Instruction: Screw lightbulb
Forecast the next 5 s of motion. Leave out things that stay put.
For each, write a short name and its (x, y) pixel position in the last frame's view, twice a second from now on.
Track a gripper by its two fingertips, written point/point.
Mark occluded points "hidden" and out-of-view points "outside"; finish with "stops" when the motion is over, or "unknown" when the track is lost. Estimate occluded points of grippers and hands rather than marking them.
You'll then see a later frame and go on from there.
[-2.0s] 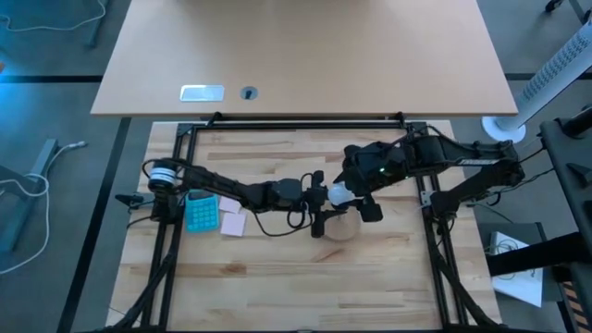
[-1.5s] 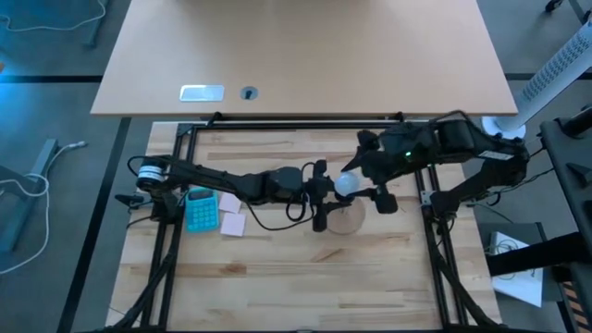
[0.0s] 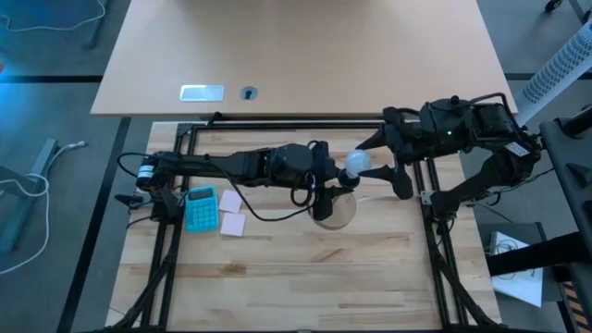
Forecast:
white lightbulb: (357, 164) (355, 153) (352, 143) (347, 134) (343, 125) (345, 125) (349, 142) (353, 160) (355, 168) (353, 154) (348, 143)
lamp socket on round wooden base: (336, 203) (332, 193) (330, 180) (326, 172) (323, 163) (325, 160) (328, 178) (331, 197) (333, 206) (332, 194) (331, 186)
robot's left gripper: (352, 178)/(353, 189) (348, 163)/(351, 174) (342, 150)/(347, 160) (336, 138)/(341, 147) (332, 127)/(338, 135) (336, 133)/(342, 143) (347, 162)/(349, 173) (349, 183)/(350, 193) (349, 183)/(350, 194) (347, 167)/(350, 178) (341, 154)/(346, 163)
robot's right gripper: (357, 173)/(355, 150) (355, 162)/(356, 140) (347, 150)/(352, 130) (337, 134)/(349, 118) (334, 128)/(350, 113) (355, 146)/(363, 122) (372, 165)/(369, 136) (361, 177)/(352, 146) (357, 184)/(348, 157) (350, 167)/(348, 143) (341, 155)/(345, 134)

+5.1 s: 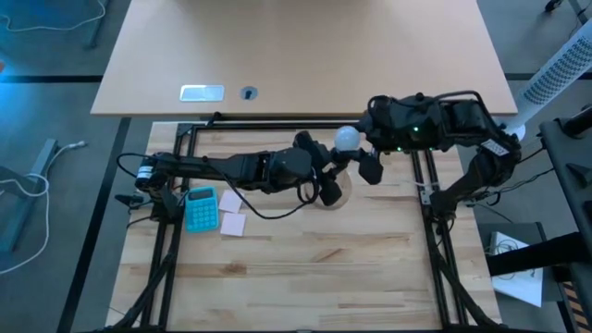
white lightbulb: (347, 140) (342, 128) (350, 151) (354, 193) (357, 205) (357, 201) (357, 192) (357, 182) (357, 179) (354, 170) (351, 149)
lamp socket on round wooden base: (331, 184) (328, 171) (335, 190) (328, 227) (327, 240) (327, 235) (329, 223) (332, 216) (334, 214) (334, 204) (331, 183)
robot's left gripper: (340, 152)/(346, 161) (337, 141)/(344, 150) (345, 159)/(349, 169) (350, 206)/(349, 217) (348, 221)/(346, 232) (349, 213)/(348, 224) (349, 203)/(349, 214) (349, 194)/(350, 205) (351, 191)/(352, 202) (349, 180)/(352, 190) (342, 155)/(348, 165)
robot's right gripper: (340, 152)/(345, 131) (331, 149)/(341, 130) (367, 160)/(369, 129) (377, 192)/(361, 160) (382, 213)/(357, 185) (368, 206)/(349, 176) (367, 205)/(348, 175) (362, 197)/(348, 166) (364, 196)/(350, 168) (356, 186)/(348, 165) (344, 157)/(349, 137)

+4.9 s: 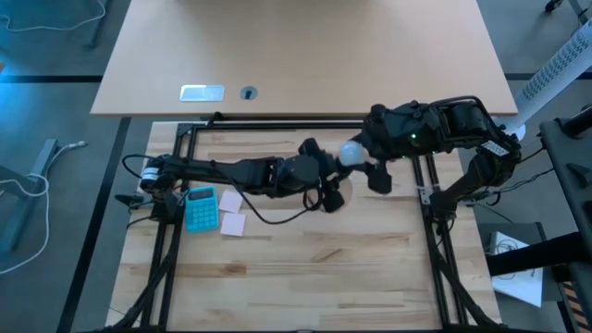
white lightbulb: (352, 154) (349, 136) (344, 125) (355, 137) (360, 158) (359, 168) (357, 178) (356, 183) (357, 167) (357, 156) (356, 149)
lamp socket on round wooden base: (333, 187) (325, 172) (321, 160) (328, 171) (335, 194) (330, 206) (325, 217) (322, 224) (325, 208) (326, 194) (324, 180)
robot's left gripper: (343, 160)/(348, 169) (336, 142)/(342, 151) (332, 131)/(340, 139) (345, 149)/(350, 159) (352, 174)/(352, 184) (350, 196)/(347, 206) (345, 208)/(341, 217) (347, 204)/(343, 213) (349, 191)/(347, 201) (345, 157)/(347, 167) (343, 142)/(348, 151)
robot's right gripper: (347, 165)/(348, 144) (336, 144)/(348, 129) (330, 139)/(347, 130) (358, 145)/(373, 129) (359, 165)/(362, 137) (367, 190)/(358, 159) (362, 195)/(350, 166) (360, 194)/(351, 169) (355, 184)/(353, 164) (348, 155)/(357, 140) (347, 139)/(362, 129)

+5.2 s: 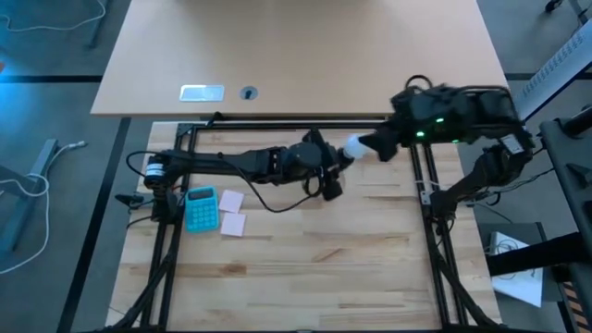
white lightbulb: (356, 146) (354, 175) (353, 198) (353, 199) (354, 201) (355, 176) (351, 154) (347, 133) (360, 174) (365, 199) (365, 203)
lamp socket on round wooden base: (324, 175) (321, 212) (319, 243) (320, 243) (322, 244) (335, 217) (339, 194) (342, 171) (344, 214) (341, 240) (340, 239)
robot's left gripper: (344, 154)/(348, 164) (350, 210)/(346, 219) (342, 224)/(338, 231) (344, 225)/(340, 233) (346, 220)/(343, 229) (352, 188)/(352, 198) (350, 160)/(354, 169) (347, 144)/(353, 153) (360, 196)/(359, 205) (361, 216)/(360, 225) (359, 219)/(358, 228)
robot's right gripper: (357, 140)/(372, 129) (372, 191)/(362, 165) (362, 210)/(346, 183) (366, 213)/(348, 190) (361, 208)/(348, 190) (351, 190)/(349, 171) (346, 168)/(352, 152) (348, 162)/(361, 147) (379, 179)/(374, 152) (379, 207)/(362, 182) (375, 216)/(357, 192)

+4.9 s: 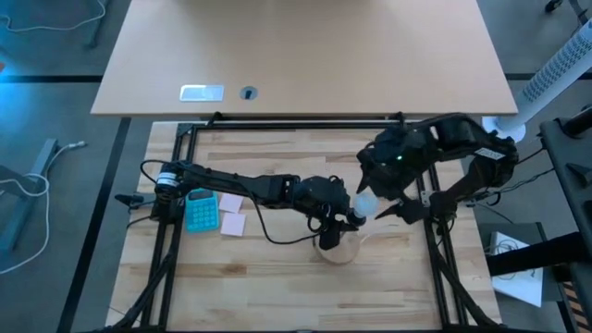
white lightbulb: (365, 204) (364, 200) (359, 179) (357, 171) (357, 181) (358, 190) (357, 186) (357, 179) (356, 171) (349, 146) (352, 163)
lamp socket on round wooden base: (339, 240) (340, 236) (339, 212) (338, 202) (336, 210) (333, 217) (332, 214) (331, 208) (329, 203) (324, 174) (323, 184)
robot's left gripper: (358, 219)/(358, 229) (359, 214)/(359, 224) (353, 186)/(356, 195) (345, 150)/(351, 159) (348, 166)/(351, 176) (353, 202)/(349, 211) (352, 203)/(349, 212) (352, 196)/(349, 206) (349, 179)/(350, 189) (345, 147)/(350, 157) (341, 165)/(343, 175)
robot's right gripper: (376, 217)/(358, 193) (371, 212)/(357, 190) (361, 194)/(357, 174) (344, 155)/(356, 141) (361, 152)/(374, 134) (368, 189)/(362, 163) (362, 207)/(348, 184) (359, 197)/(348, 176) (354, 184)/(351, 163) (342, 165)/(353, 150) (354, 173)/(360, 153)

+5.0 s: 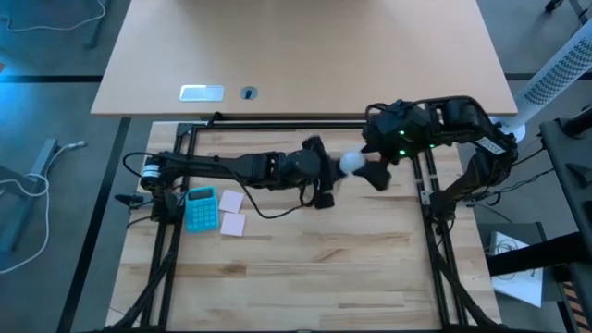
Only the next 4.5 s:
white lightbulb: (352, 163) (354, 195) (353, 201) (353, 193) (353, 179) (353, 166) (346, 163) (335, 168) (324, 173) (325, 172)
lamp socket on round wooden base: (323, 184) (325, 214) (325, 222) (326, 216) (327, 203) (329, 189) (328, 187) (325, 192) (323, 197) (323, 198)
robot's left gripper: (341, 165)/(343, 175) (346, 201)/(344, 211) (346, 209)/(342, 218) (347, 203)/(344, 212) (347, 187)/(346, 197) (348, 169)/(350, 179) (345, 168)/(348, 178) (326, 172)/(330, 180) (323, 177)/(327, 187) (323, 174)/(329, 189)
robot's right gripper: (354, 173)/(360, 153) (357, 198)/(349, 172) (360, 213)/(345, 189) (358, 210)/(346, 188) (351, 200)/(348, 179) (343, 181)/(352, 164) (348, 177)/(358, 161) (376, 151)/(387, 136) (369, 163)/(383, 147) (342, 179)/(352, 154)

